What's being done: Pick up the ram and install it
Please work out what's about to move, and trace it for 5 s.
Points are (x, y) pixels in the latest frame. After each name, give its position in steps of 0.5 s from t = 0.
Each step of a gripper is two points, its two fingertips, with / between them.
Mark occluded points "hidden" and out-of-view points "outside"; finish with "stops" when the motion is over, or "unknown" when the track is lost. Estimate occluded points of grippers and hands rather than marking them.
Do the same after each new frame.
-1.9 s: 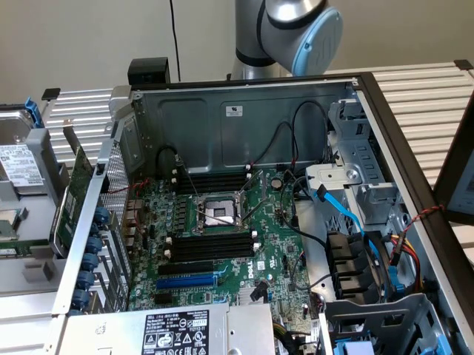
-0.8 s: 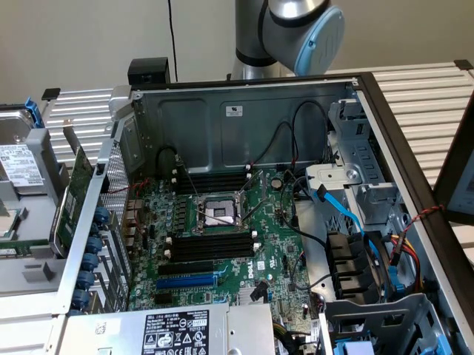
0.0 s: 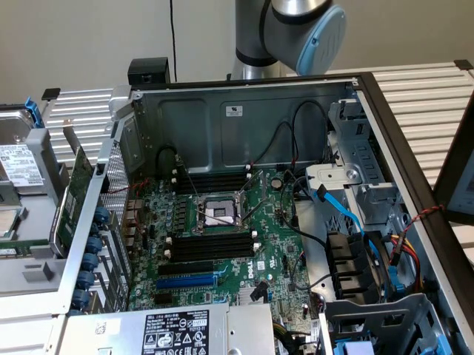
green RAM stick: (1, 195) (2, 190) (3, 185) (6, 180) (8, 175) (10, 170) (19, 166) (35, 163) (47, 161) (63, 158) (80, 156)
black robot gripper: outside outside outside outside outside outside (30, 167)/(31, 163) (45, 165)/(47, 160) (61, 162)/(63, 158) (78, 159)/(79, 155) (94, 157)/(95, 152)

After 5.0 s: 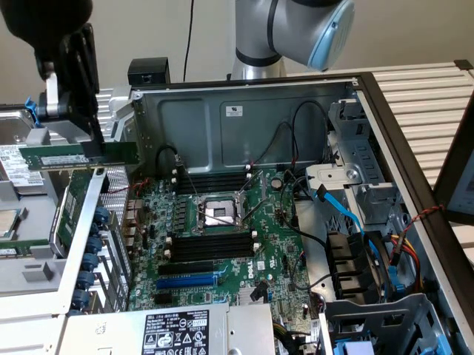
green RAM stick: (80, 156) (96, 154) (113, 152) (130, 149) (150, 147) (169, 146) (187, 145) (199, 141) (199, 144) stops
black robot gripper: (94, 157)/(95, 152) (112, 154)/(112, 150) (129, 152)/(130, 147) (147, 149)/(147, 145) (166, 147)/(166, 143) (184, 146)/(184, 141) (203, 145)/(203, 140) (214, 141)/(214, 137) (215, 143)/(215, 139) stops

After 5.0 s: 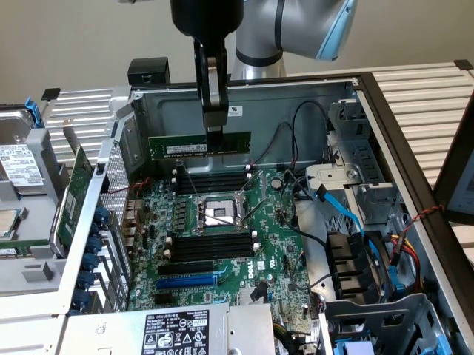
green RAM stick: (200, 146) (200, 145) (201, 144) (201, 142) (201, 142) (201, 142) (201, 143) (202, 147) (203, 154) (204, 165) (204, 171)
black robot gripper: (216, 146)/(216, 141) (216, 144)/(216, 140) (216, 143)/(216, 139) (216, 142)/(216, 137) (216, 141)/(216, 137) (216, 141)/(216, 137) (216, 142)/(216, 138) (216, 146)/(216, 142) (216, 153)/(216, 149) (217, 164)/(217, 160) (218, 171)/(218, 166)

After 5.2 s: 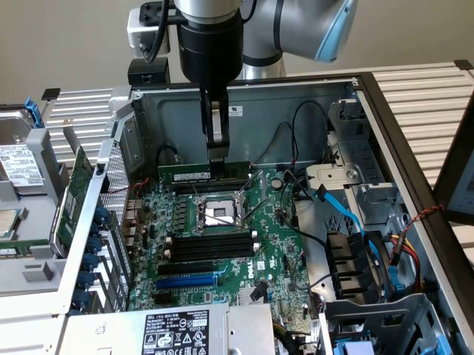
green RAM stick: (204, 174) (205, 179) (206, 185) (207, 190) (207, 193) (207, 196) (207, 199) (208, 202) (208, 205) (209, 210) (209, 214)
black robot gripper: (218, 173)/(218, 169) (218, 179)/(218, 174) (218, 185)/(218, 180) (218, 190)/(218, 186) (219, 193)/(219, 189) (219, 196)/(219, 191) (219, 199)/(219, 194) (220, 202)/(220, 197) (220, 205)/(220, 201) (220, 210)/(220, 205) (221, 214)/(221, 210)

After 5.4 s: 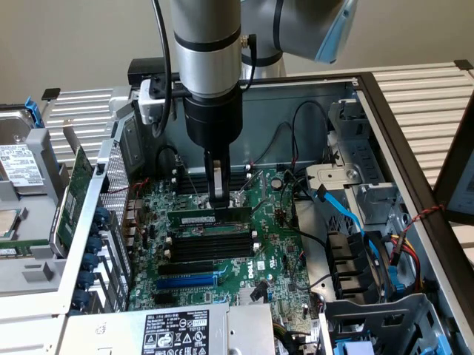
green RAM stick: (210, 217) (210, 220) (210, 223) (210, 226) (211, 228) (212, 230) (211, 231) (211, 232) (211, 234) stops
black robot gripper: (221, 217)/(221, 213) (221, 220)/(221, 216) (221, 223)/(221, 218) (221, 226)/(221, 221) (222, 228)/(222, 223) (222, 230)/(222, 225) (222, 231)/(222, 226) (222, 232)/(221, 228) (222, 233)/(221, 229) stops

